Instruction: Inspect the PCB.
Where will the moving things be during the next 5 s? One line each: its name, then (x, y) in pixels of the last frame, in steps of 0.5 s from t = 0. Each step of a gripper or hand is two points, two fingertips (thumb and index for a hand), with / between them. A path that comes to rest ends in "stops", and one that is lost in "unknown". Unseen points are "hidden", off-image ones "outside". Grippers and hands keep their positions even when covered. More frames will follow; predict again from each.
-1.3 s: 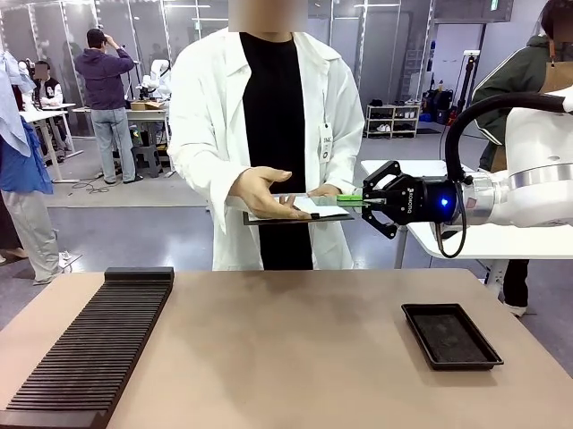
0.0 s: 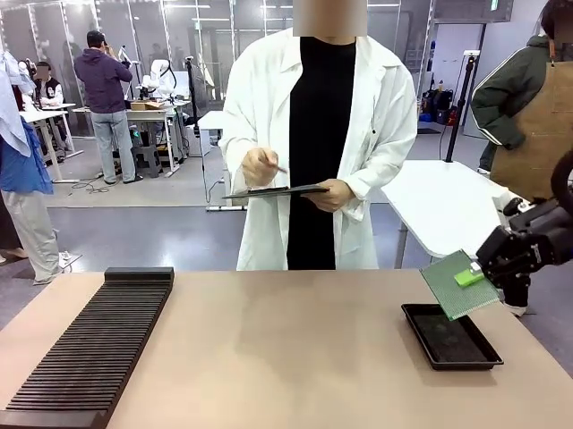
green circuit board: (459, 285) (458, 303) (457, 310) (456, 310) (451, 315) (446, 322) (447, 326) (451, 330) (452, 334) stops
black clipboard with paper: (276, 191) (283, 195) (278, 197) (283, 196) (288, 198) (290, 198) (317, 199) (302, 193) (283, 194) (268, 194) (268, 189)
pink pen: (271, 164) (296, 164) (264, 165) (266, 166) (275, 166) (288, 166) (286, 170) (241, 159) (230, 148) (228, 144) (249, 164)
hand on the left: (274, 161)/(275, 166) (296, 164)/(303, 171) (266, 166)/(269, 174) (267, 165)/(272, 174) (274, 165)/(279, 173) (288, 165)/(293, 173) (287, 165)/(290, 175) (245, 155)/(246, 167) (232, 146)/(234, 156) (231, 142)/(232, 151) (252, 156)/(255, 167)
hand on the right: (315, 185)/(301, 195) (306, 186)/(302, 198) (297, 186)/(295, 200) (298, 186)/(296, 201) (301, 187)/(300, 205) (306, 188)/(304, 204) (328, 189)/(324, 206) (319, 184)/(316, 200) (303, 185)/(301, 201) (291, 184)/(291, 200) (294, 181)/(291, 195)
robot's right gripper: (459, 285)/(459, 284) (457, 303)/(457, 302) (456, 309)/(455, 308) (456, 309)/(456, 308) (450, 315)/(450, 314) (446, 322)/(443, 320) (454, 324)/(440, 310) (463, 326)/(440, 306) (478, 322)/(446, 303) stops

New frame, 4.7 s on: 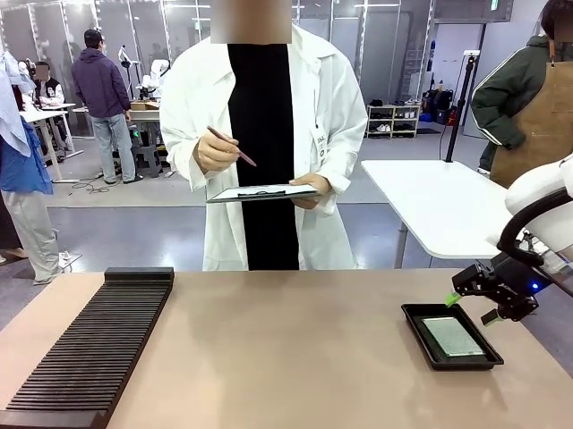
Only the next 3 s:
black clipboard with paper: (264, 192) (271, 188) (280, 187) (289, 188) (297, 188) (305, 188) (312, 187)
pink pen: (232, 146) (261, 175) (275, 182) (286, 182) (295, 182) (302, 181) (309, 181)
hand on the left: (236, 143)/(237, 152) (262, 164)/(267, 177) (264, 174)/(272, 187) (260, 181)/(271, 194) (258, 185)/(271, 197) (261, 184)/(274, 195) (264, 183)/(276, 193)
hand on the right: (290, 182)/(290, 198) (297, 181)/(292, 192) (304, 181)/(296, 192) (311, 182)/(302, 192) (317, 182)/(305, 192) (321, 182)/(305, 193) (325, 181)/(304, 193)
robot's right gripper: (480, 322)/(447, 302) (480, 322)/(447, 302) (484, 315)/(453, 293) (541, 260)/(532, 216) outside outside outside

